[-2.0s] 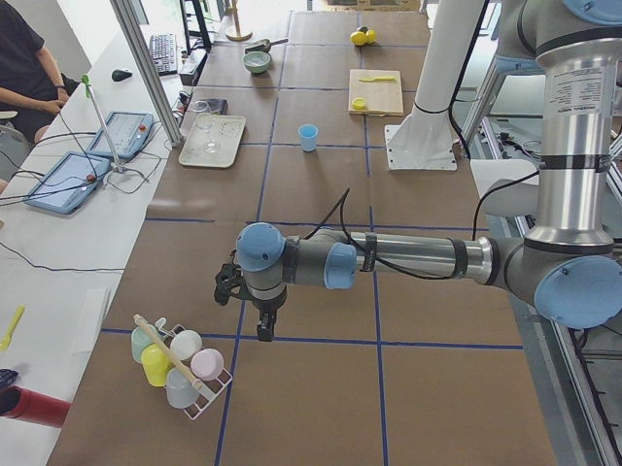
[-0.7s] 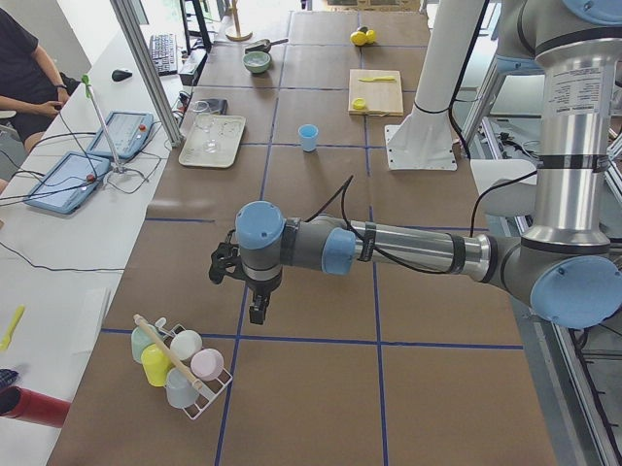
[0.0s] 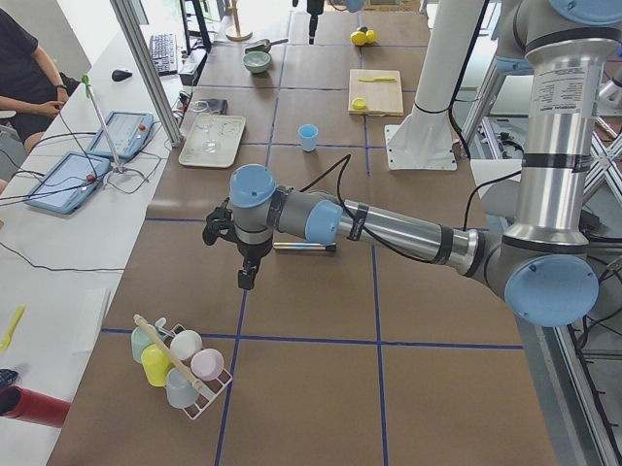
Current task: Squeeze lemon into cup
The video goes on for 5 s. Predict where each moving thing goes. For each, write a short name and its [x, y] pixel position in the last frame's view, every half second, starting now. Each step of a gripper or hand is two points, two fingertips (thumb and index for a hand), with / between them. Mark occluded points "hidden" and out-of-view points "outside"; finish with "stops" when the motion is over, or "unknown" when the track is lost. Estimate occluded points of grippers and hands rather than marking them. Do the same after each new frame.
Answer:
hand on the right: [59, 100]/[64, 105] [59, 100]/[64, 105] [59, 100]/[64, 105] [59, 100]/[64, 105] [59, 100]/[64, 105] [59, 100]/[64, 105] [58, 100]/[63, 105] [58, 100]/[63, 105] [66, 91]/[71, 96] [78, 77]/[83, 81] [75, 73]/[81, 79]
robot's left gripper: [250, 285]/[262, 256] [248, 273]/[260, 244] stops
robot's right gripper: [313, 49]/[314, 41] [340, 82]/[341, 73] [357, 101]/[357, 92] [359, 109]/[358, 99] [359, 109]/[358, 99] [360, 110]/[358, 100] [358, 109]/[357, 99] [357, 111]/[356, 100] stops

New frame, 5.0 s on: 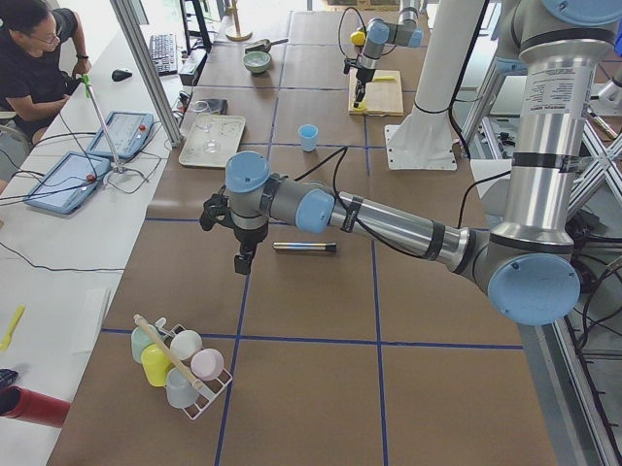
yellow lemon slice: [361, 103] [359, 99] [356, 93] [341, 97] [325, 101] [313, 107] [312, 117] [311, 126] hidden hidden hidden
hand on the left: [69, 96]/[70, 101] [75, 90]/[74, 95] [80, 84]/[78, 89] [71, 91]/[69, 98] [62, 98]/[60, 106] [55, 104]/[53, 112] [59, 102]/[57, 111] [62, 102]/[60, 111] [61, 107]/[58, 116] [59, 111]/[56, 120] [57, 116]/[53, 125]
hand on the right: [75, 74]/[81, 79] [79, 69]/[84, 75] [85, 66]/[89, 71] [75, 78]/[78, 84] [65, 90]/[66, 96] [58, 98]/[58, 105] [69, 88]/[71, 94] [78, 80]/[81, 86] [74, 87]/[76, 92] [69, 94]/[72, 99] [66, 99]/[69, 103]
robot's left gripper: [246, 271]/[259, 243] [246, 270]/[259, 241] [246, 269]/[258, 240] [246, 268]/[258, 240] [246, 269]/[258, 240] [246, 269]/[258, 240] [246, 268]/[258, 240] [246, 268]/[258, 240] [246, 268]/[258, 239] [245, 266]/[257, 238] [257, 249]/[264, 222]
robot's right gripper: [355, 110]/[355, 105] [352, 107]/[352, 103] [348, 101]/[348, 98] [344, 90]/[344, 87] [328, 95]/[329, 92] [303, 117]/[304, 114] [299, 130]/[301, 127] [303, 134]/[306, 129] [303, 135]/[307, 126] [299, 130]/[305, 117] [282, 90]/[287, 78]

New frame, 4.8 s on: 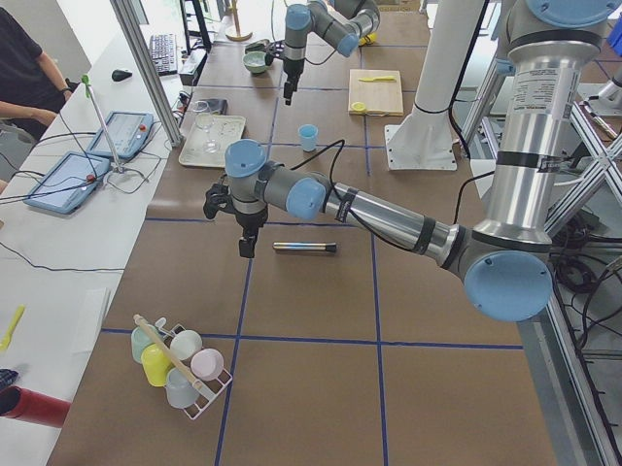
steel muddler with black tip: [304, 248] [304, 248] [304, 248] [304, 248] [304, 248] [303, 244] [299, 236] [295, 228] [289, 209] [278, 169] [268, 130]
hand on the left: [58, 115]/[54, 123] [54, 120]/[50, 129] [49, 125]/[45, 135] stops
robot's left gripper: [251, 255]/[260, 228] [265, 231]/[270, 207] [280, 237]/[285, 214] [290, 250]/[296, 229] [295, 255]/[300, 234] [295, 260]/[301, 239] [299, 257]/[302, 247] [298, 244]/[300, 237] [281, 216]/[283, 210] [256, 176]/[259, 170] [264, 132]/[266, 125]
robot's right gripper: [288, 106]/[294, 94] [277, 64]/[279, 53] [278, 38]/[278, 28] [277, 31]/[277, 22] [277, 30]/[277, 21] [278, 30]/[277, 20] [278, 29]/[277, 20] [277, 28]/[277, 19] [278, 26]/[278, 17] [281, 23]/[282, 14] [285, 22]/[287, 13]

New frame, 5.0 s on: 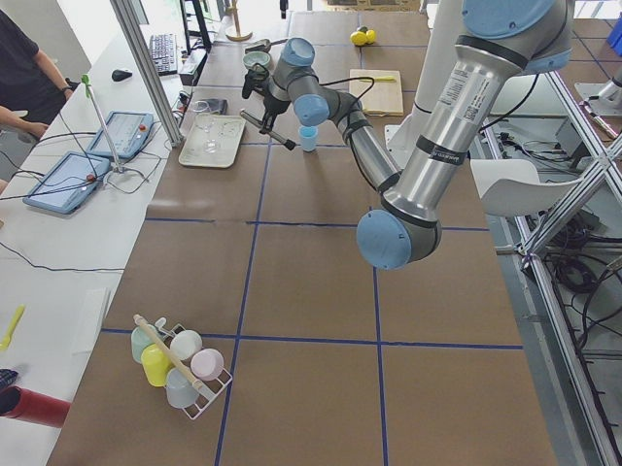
steel muddler with black tip: [267, 130] [282, 119] [297, 107] [303, 102] [300, 104] [296, 107] [292, 111] [292, 113] [294, 117] [293, 119] [284, 111]
hand on the left: [48, 126]/[44, 137] [44, 112]/[42, 122] [40, 98]/[40, 107] [38, 90]/[39, 98] outside outside outside outside outside outside outside
robot's left gripper: [263, 133]/[265, 127] [292, 112]/[293, 106] [303, 103]/[305, 97] [300, 103]/[302, 98] [296, 106]/[299, 101] [289, 109]/[292, 104] [286, 114]/[289, 109] [287, 116]/[290, 111] [290, 121]/[293, 116] [291, 123]/[293, 118] [288, 112]/[291, 108]
robot's right gripper: [285, 22]/[287, 13] [290, 15]/[292, 6] [302, 4]/outside [306, 2]/outside stops

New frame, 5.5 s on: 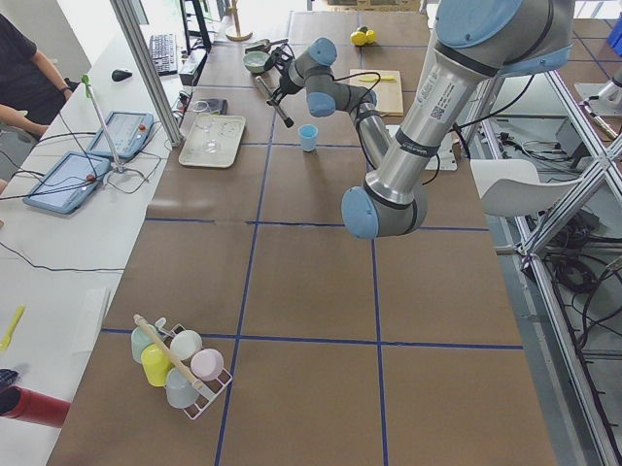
steel muddler with black tip: [274, 102] [259, 117] [255, 142] [260, 174] [270, 208] [280, 241] [286, 258] [289, 264] stops
robot's left gripper: [269, 105]/[273, 100] [253, 115]/[257, 109] [242, 145]/[245, 139] [252, 177]/[254, 171] [272, 224]/[274, 217] [281, 254]/[282, 247] [281, 265]/[282, 258] [286, 266]/[287, 259] [284, 272]/[288, 251] [271, 247]/[276, 225] [241, 222]/[250, 198]

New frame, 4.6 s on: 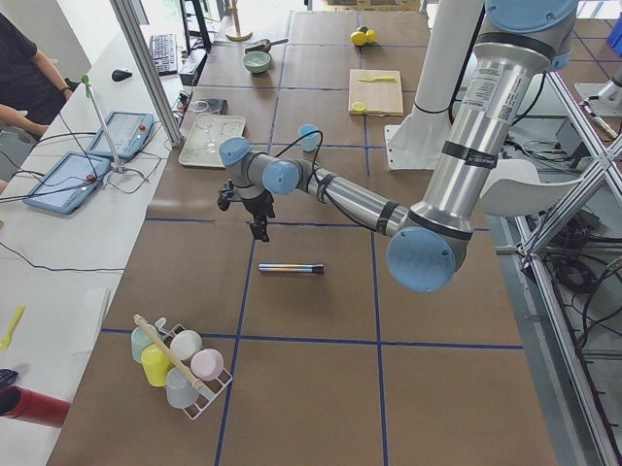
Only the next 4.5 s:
robot's left gripper: [268, 243]/[274, 221] [239, 224]/[249, 200] [235, 285]/[250, 256] [260, 348]/[271, 312] [260, 351]/[269, 314] [261, 345]/[271, 310] stops

